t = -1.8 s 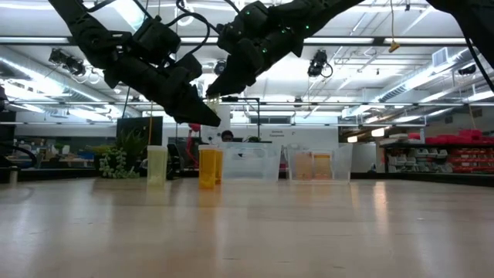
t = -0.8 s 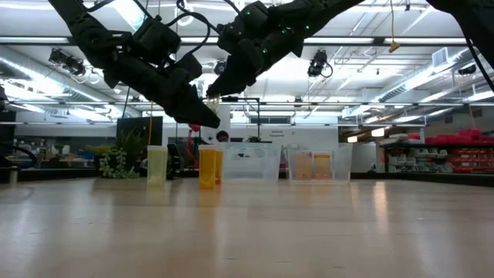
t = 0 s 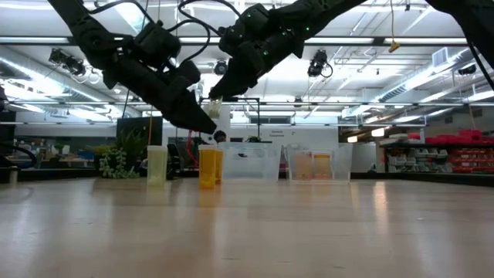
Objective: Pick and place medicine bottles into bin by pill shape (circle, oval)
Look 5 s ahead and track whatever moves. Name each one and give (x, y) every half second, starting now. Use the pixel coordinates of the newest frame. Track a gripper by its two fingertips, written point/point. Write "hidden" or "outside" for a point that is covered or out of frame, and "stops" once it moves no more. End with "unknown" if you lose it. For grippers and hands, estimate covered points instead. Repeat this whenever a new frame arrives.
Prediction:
pale yellow translucent pill bottle: (215, 107) (217, 108) (218, 109) (222, 111) (227, 117) (234, 136) (238, 143) (242, 147) (247, 156) (249, 164) (249, 168)
robot's left gripper: (212, 133)/(214, 129) (211, 131)/(213, 127) (206, 127)/(208, 123) (206, 127)/(208, 124) (205, 128)/(208, 124) (208, 125)/(210, 121) (209, 123)/(212, 119) (211, 119)/(214, 116) stops
robot's right gripper: (210, 94)/(210, 98) (213, 97)/(213, 101) (214, 98)/(214, 101) (217, 101)/(217, 104) (222, 110)/(222, 111) (229, 135)/(230, 135) (230, 135)/(231, 135) (237, 139)/(238, 140) (247, 155)/(248, 156) (246, 156)/(246, 156) (249, 161)/(250, 162)

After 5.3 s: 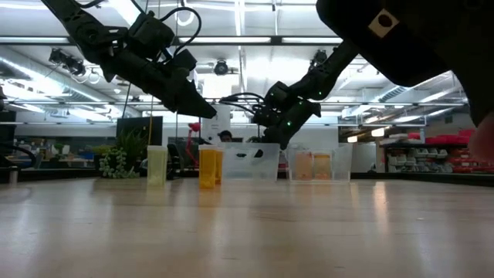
robot's left gripper: (212, 117)/(215, 115) (212, 117)/(215, 115) (211, 119)/(214, 117) (210, 120)/(214, 116) (210, 120)/(215, 114) (215, 117)/(214, 106) (208, 117)/(203, 106) (198, 120)/(195, 114) (189, 123)/(187, 118) stops
robot's right gripper: (251, 164)/(251, 164) (250, 159)/(250, 159) (248, 142)/(250, 144) (255, 102)/(257, 105) (275, 78)/(277, 83) (271, 65)/(270, 72) (268, 48)/(264, 57) (263, 75)/(261, 83) (220, 119)/(223, 122) (223, 160)/(229, 161) (219, 160)/(226, 161)

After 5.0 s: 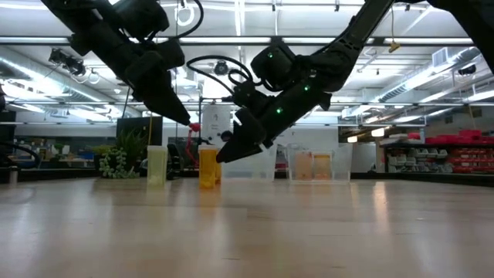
wide amber pill bottle: (211, 166) (205, 166) (199, 166) (205, 166) (212, 160) (219, 153) (226, 146) (251, 138) (276, 130) (295, 130) (306, 141)
robot's left gripper: (187, 123)/(187, 119) (184, 126)/(184, 123) (181, 146)/(187, 148) (187, 149)/(191, 150) (193, 147)/(196, 146) (193, 147)/(197, 146) (195, 129)/(198, 127) (194, 130)/(197, 128) stops
robot's right gripper: (219, 160)/(226, 161) (209, 173)/(217, 171) (213, 171)/(222, 169) (213, 171)/(222, 170) (205, 162)/(216, 162) (207, 162)/(215, 162) (223, 142)/(230, 143) (240, 116)/(246, 119) (266, 110)/(272, 113) (291, 128)/(298, 128) (302, 141)/(309, 141)

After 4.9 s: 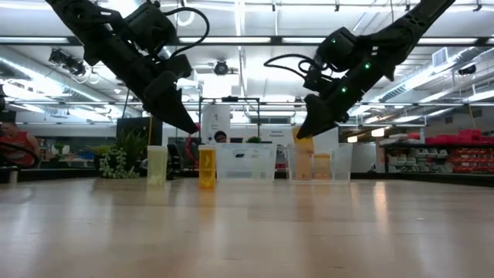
wide amber pill bottle: (303, 139) (318, 148) (316, 157) (316, 159) (315, 162) (315, 164) stops
robot's left gripper: (192, 131)/(194, 131) (192, 131)/(194, 131) (193, 131)/(194, 130) (192, 132)/(193, 132) (191, 133)/(192, 132) (191, 133)/(192, 132) (191, 133)/(192, 133) (191, 133)/(192, 133) (190, 134)/(190, 133) (191, 132)/(187, 128) (193, 120)/(184, 115)
robot's right gripper: (299, 138)/(306, 138) (312, 147)/(322, 147) (310, 152)/(320, 150) (302, 156)/(312, 155) (301, 157)/(309, 157) (305, 160)/(313, 159) (306, 161)/(315, 160) (307, 143)/(316, 144) (304, 137)/(312, 138) (290, 126)/(297, 128) (285, 123)/(293, 125)

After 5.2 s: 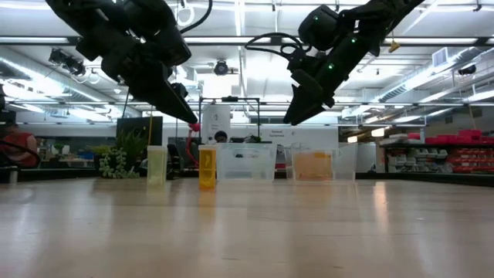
robot's left gripper: (193, 121)/(185, 116) (198, 119)/(189, 112) (210, 132)/(201, 127) (215, 144)/(205, 140) (214, 149)/(204, 147) (215, 149)/(205, 148) (214, 160)/(203, 160) (214, 170)/(203, 172) (212, 176)/(201, 178) stops

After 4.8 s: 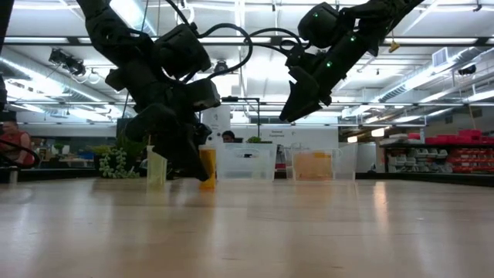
slim amber pill bottle: (207, 167) (213, 162) (220, 155) (231, 139) (242, 123) (246, 123) (242, 142) (243, 141) (244, 142) (242, 144) (240, 146)
robot's left gripper: (210, 177)/(204, 178) (210, 176)/(206, 177) (222, 165)/(218, 166) (236, 149)/(235, 149) (250, 125)/(251, 124) (244, 124)/(246, 124) (241, 149)/(244, 150) (247, 141)/(250, 141) (241, 148)/(244, 148) (238, 151)/(241, 151) (233, 155)/(236, 155)

